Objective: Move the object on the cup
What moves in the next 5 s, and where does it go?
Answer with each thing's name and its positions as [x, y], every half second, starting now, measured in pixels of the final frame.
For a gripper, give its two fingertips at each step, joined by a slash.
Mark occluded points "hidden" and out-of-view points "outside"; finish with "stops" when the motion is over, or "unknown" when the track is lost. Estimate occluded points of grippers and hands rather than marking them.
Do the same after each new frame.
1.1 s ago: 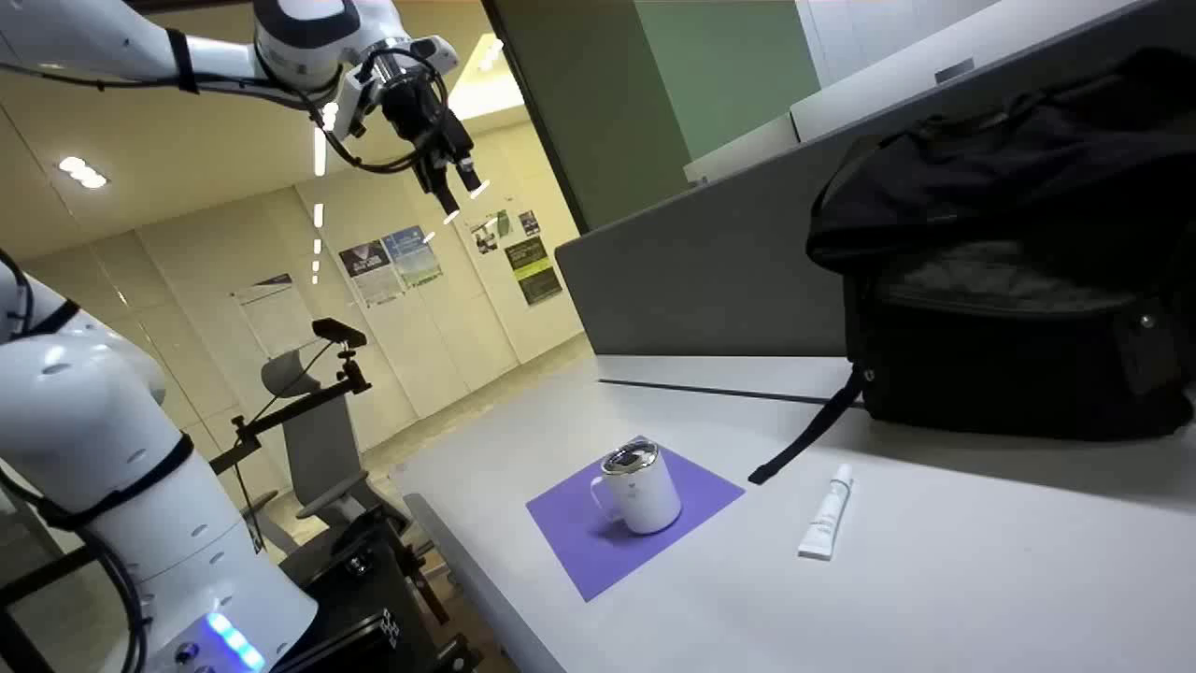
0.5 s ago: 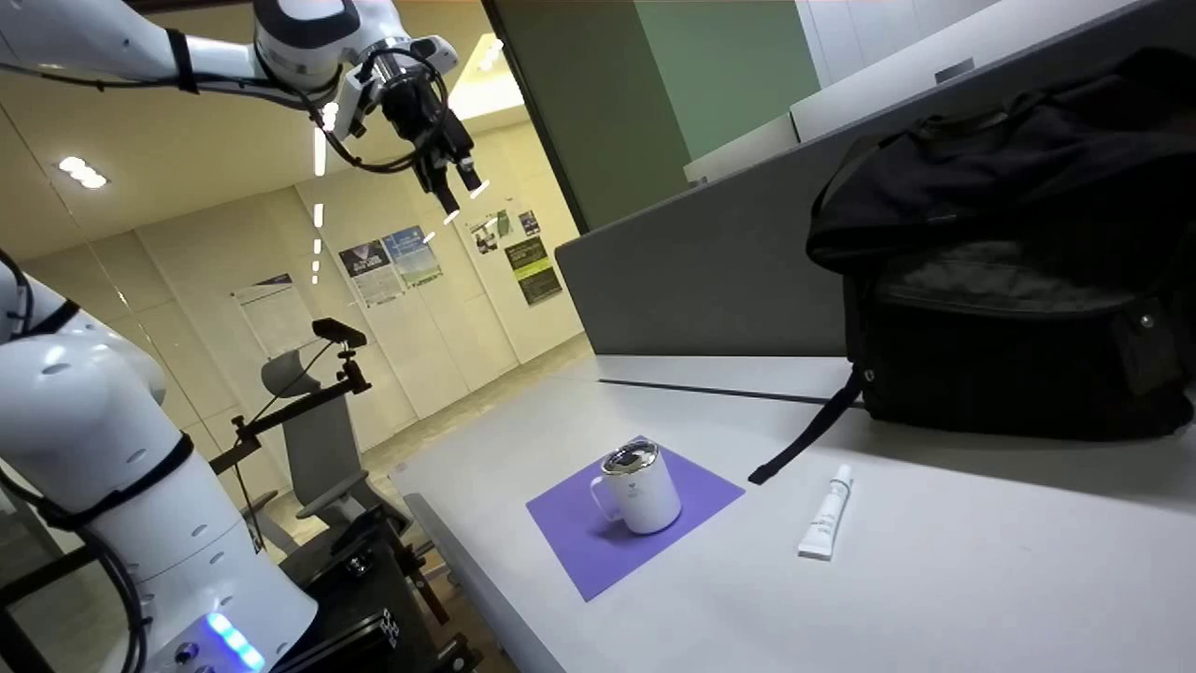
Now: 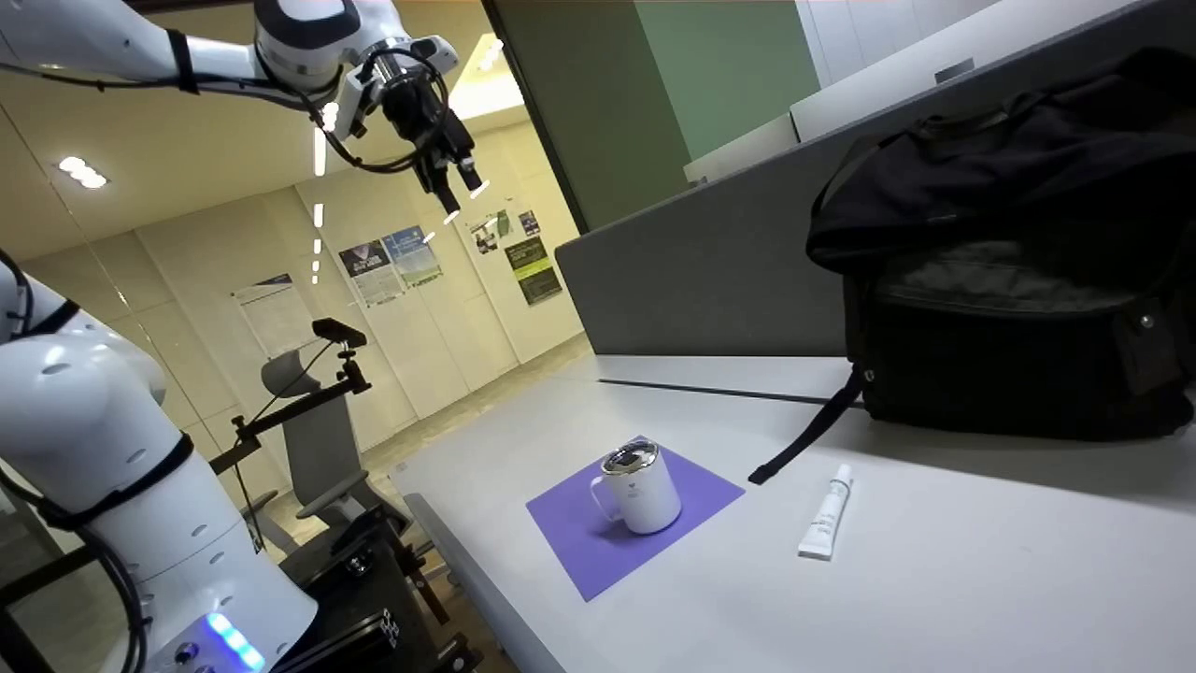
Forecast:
black robot gripper: [452, 217]/[480, 191] [510, 265]/[529, 248] [564, 329]/[575, 322] [576, 359]/[585, 353] [576, 359]/[585, 353] [584, 364]/[593, 358] [605, 390]/[614, 384] [617, 438]/[627, 433] [630, 464]/[639, 458] [629, 466]/[639, 461] [620, 454]/[630, 449]

